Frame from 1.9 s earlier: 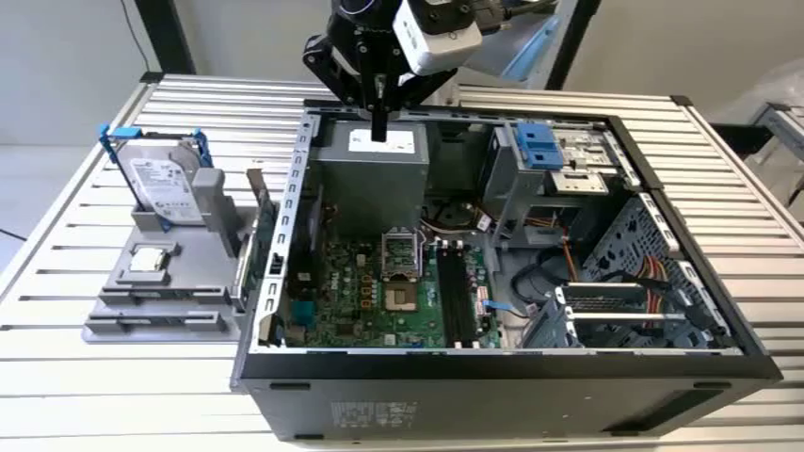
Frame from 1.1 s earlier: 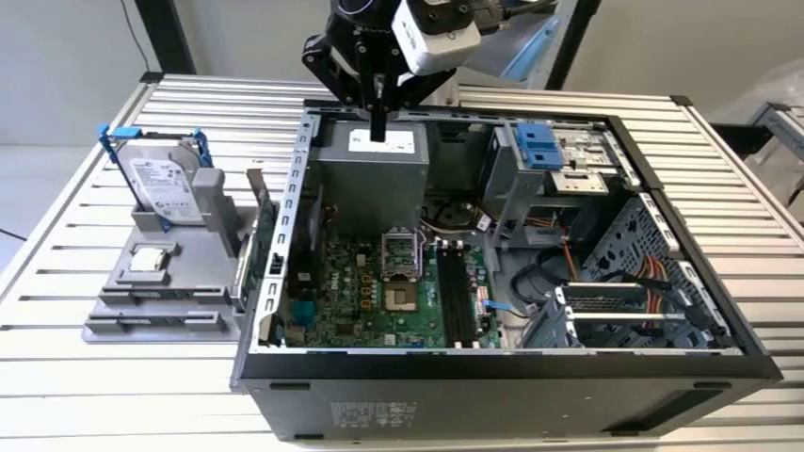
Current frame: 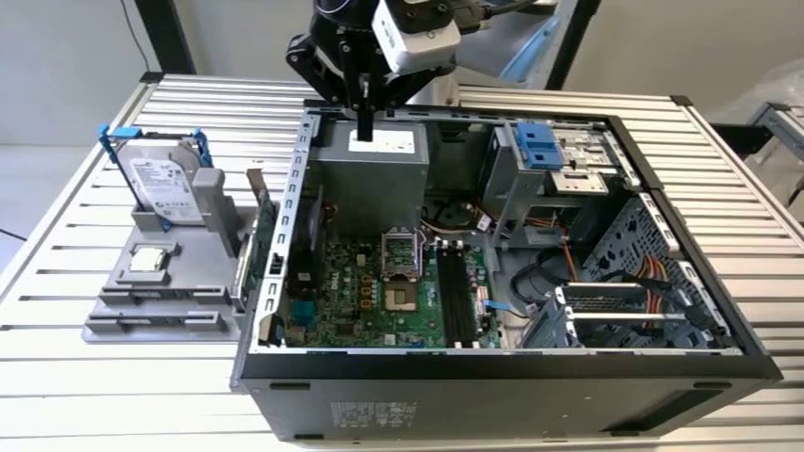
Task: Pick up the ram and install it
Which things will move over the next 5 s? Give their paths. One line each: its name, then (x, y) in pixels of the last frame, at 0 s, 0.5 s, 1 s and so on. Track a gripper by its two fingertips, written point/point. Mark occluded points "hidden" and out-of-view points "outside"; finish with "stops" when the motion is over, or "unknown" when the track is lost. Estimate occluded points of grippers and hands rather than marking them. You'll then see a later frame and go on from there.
gripper: (366, 135)/(366, 135) (362, 135)/(362, 135) (356, 135)/(356, 135) (350, 135)/(350, 135) (345, 135)/(345, 135) (339, 134)/(339, 134) (332, 134)/(332, 134) (326, 134)/(326, 134) (320, 134)/(320, 134) (314, 134)/(314, 134) (307, 134)/(307, 134)

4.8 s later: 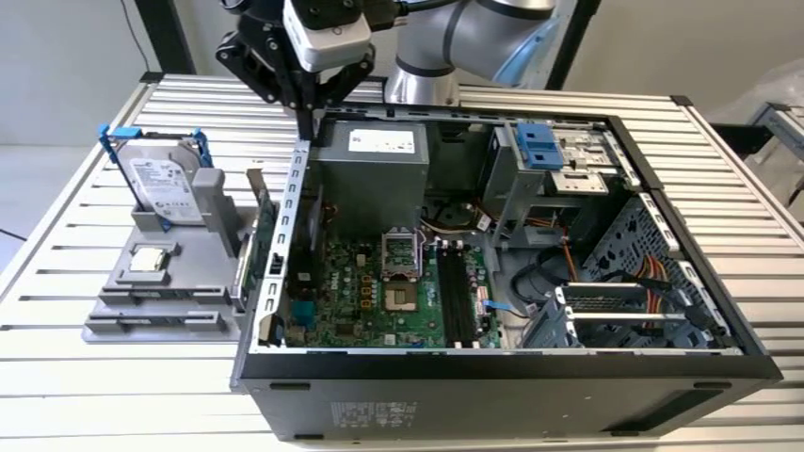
gripper: (310, 134)/(310, 134) (302, 133)/(302, 133) (294, 133)/(294, 133) (287, 133)/(287, 133) (279, 133)/(279, 133) (272, 133)/(272, 133) (264, 132)/(264, 132) (257, 132)/(257, 132) (249, 132)/(249, 132) (241, 132)/(241, 132) (233, 131)/(233, 131)

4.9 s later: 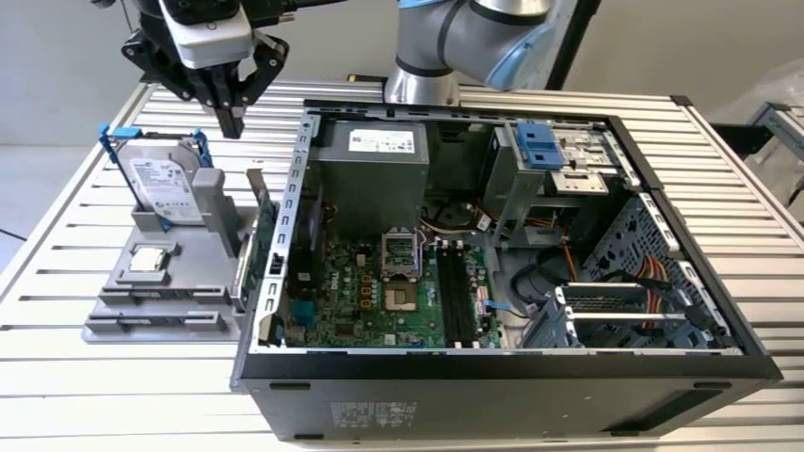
gripper: (235, 131)/(235, 131) (227, 131)/(227, 131) (220, 131)/(220, 131) (212, 131)/(212, 131) (203, 131)/(203, 131) (196, 130)/(196, 130) (188, 130)/(188, 130) (181, 130)/(181, 130) (174, 130)/(174, 130) (167, 129)/(167, 129) (159, 129)/(159, 129)

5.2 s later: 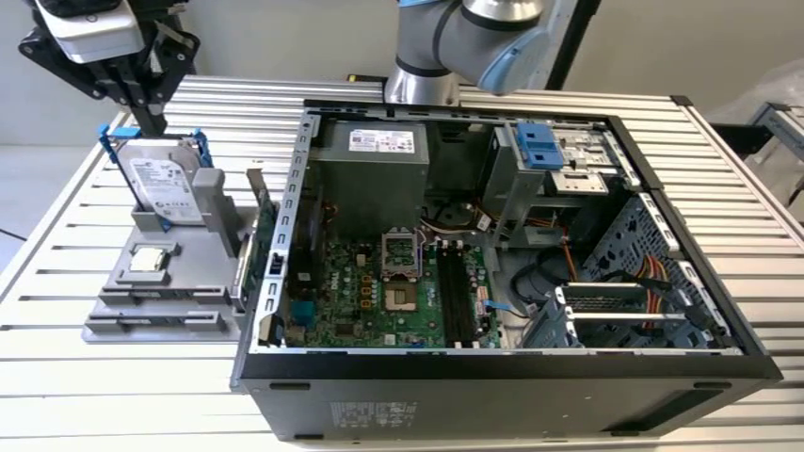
gripper: (156, 129)/(156, 129) (149, 129)/(149, 129) (141, 129)/(141, 129) (132, 128)/(132, 128) (127, 128)/(127, 128) (125, 128)/(125, 128) (121, 128)/(121, 128) (120, 128)/(120, 128) stops

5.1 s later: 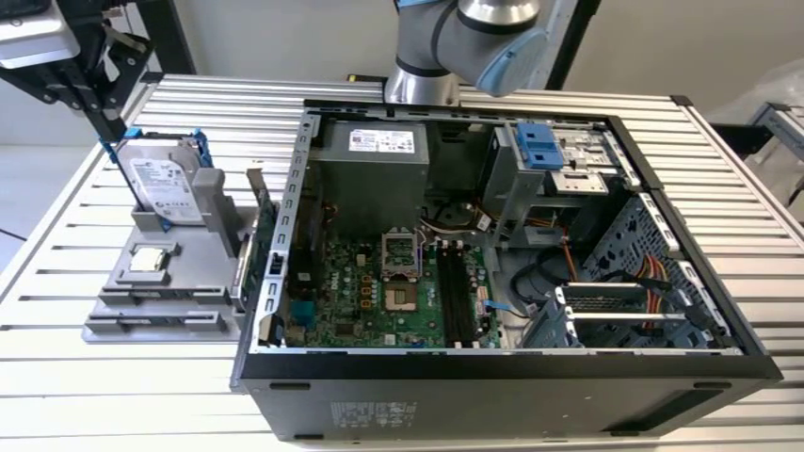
gripper: (116, 134)/(116, 134) (114, 137)/(114, 137) (111, 141)/(111, 141) (109, 145)/(109, 145) (106, 149)/(106, 149) (103, 153)/(103, 153) (101, 157)/(101, 157) stops

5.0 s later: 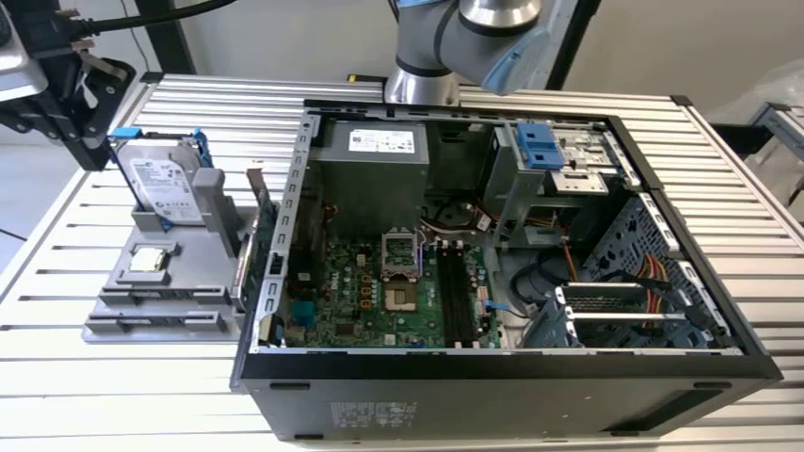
gripper: (98, 161)/(98, 161) (96, 166)/(96, 166) (92, 171)/(92, 171) (89, 176)/(89, 176) (86, 181)/(86, 181) (83, 186)/(83, 186) (80, 190)/(80, 190) stops

